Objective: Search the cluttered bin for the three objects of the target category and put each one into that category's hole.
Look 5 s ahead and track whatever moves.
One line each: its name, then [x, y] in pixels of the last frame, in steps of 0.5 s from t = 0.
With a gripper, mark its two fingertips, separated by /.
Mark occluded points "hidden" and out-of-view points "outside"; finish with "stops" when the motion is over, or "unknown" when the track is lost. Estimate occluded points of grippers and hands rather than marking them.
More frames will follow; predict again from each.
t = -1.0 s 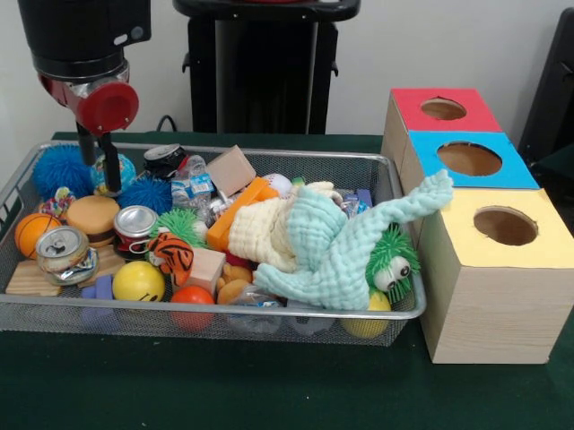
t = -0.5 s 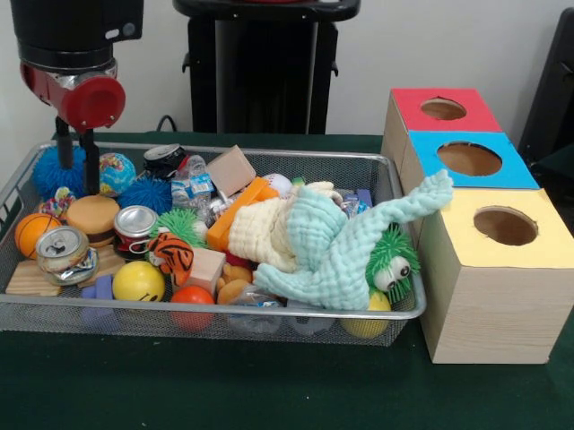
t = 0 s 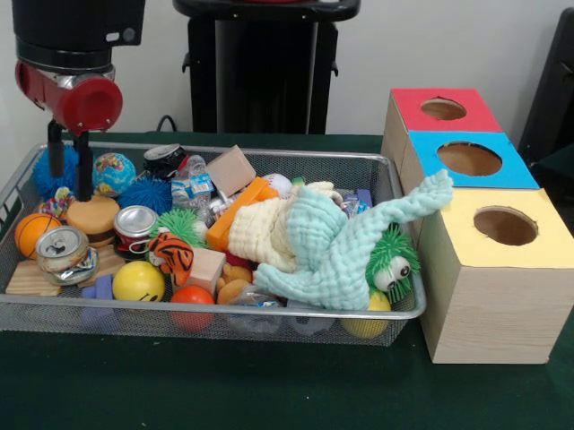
gripper: [84, 199]/[62, 182] [90, 203]/[71, 186] [82, 206]/[65, 189] [100, 204]/[83, 187] [114, 200]/[100, 183] [122, 187]/[108, 171] [112, 180]/[99, 164] [90, 179]/[76, 163] [39, 186]/[27, 169] [11, 194]/outside [17, 206]/[5, 189]

